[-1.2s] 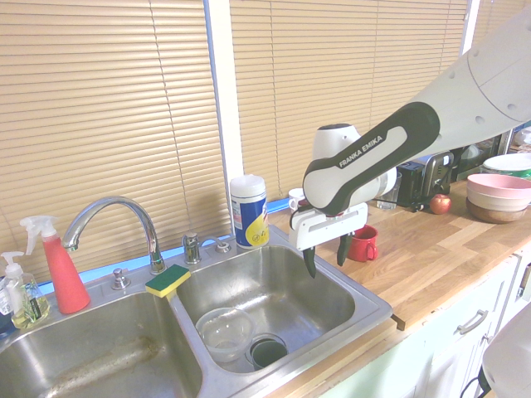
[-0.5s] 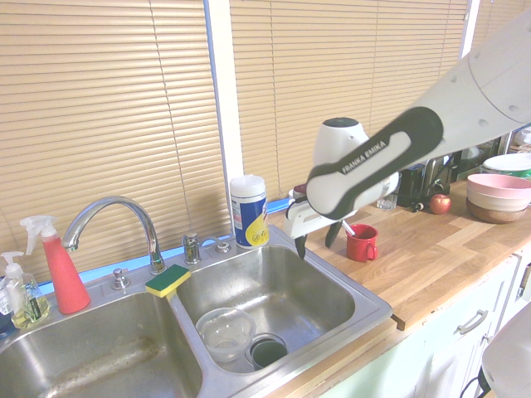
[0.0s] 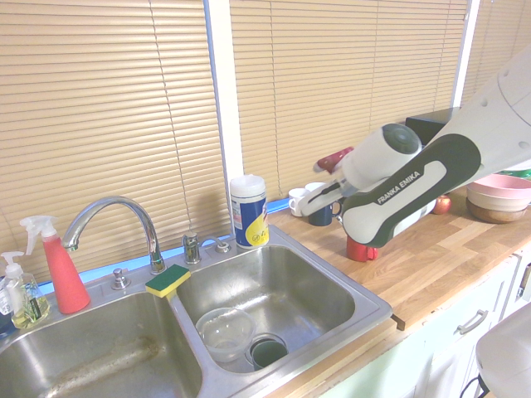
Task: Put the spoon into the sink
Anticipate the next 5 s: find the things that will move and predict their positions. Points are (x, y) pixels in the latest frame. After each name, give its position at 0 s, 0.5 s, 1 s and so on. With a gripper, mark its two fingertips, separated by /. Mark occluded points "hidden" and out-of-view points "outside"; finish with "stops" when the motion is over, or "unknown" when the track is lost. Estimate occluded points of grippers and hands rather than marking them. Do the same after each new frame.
metal spoon: hidden hidden (354, 235) (354, 235) (354, 235) (354, 235) (355, 237) (358, 224) (355, 212) (312, 229) (304, 286)
robot gripper: (309, 221)/(334, 211) (319, 219)/(343, 208) (329, 217)/(352, 206) (334, 222)/(356, 211) (335, 229)/(356, 218) (339, 230)/(355, 221) (343, 229)/(349, 225) (348, 210)/(352, 208) (345, 194)/(349, 191) (300, 216)/(304, 214) (285, 280)/(288, 276)

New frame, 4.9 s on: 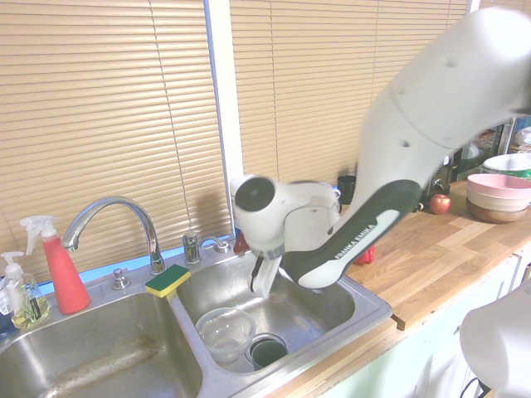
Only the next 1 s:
metal spoon: (302, 281) (306, 312) (297, 323)
robot gripper: (284, 274)/(287, 270) (288, 307)/(291, 303) (281, 318)/(284, 311)

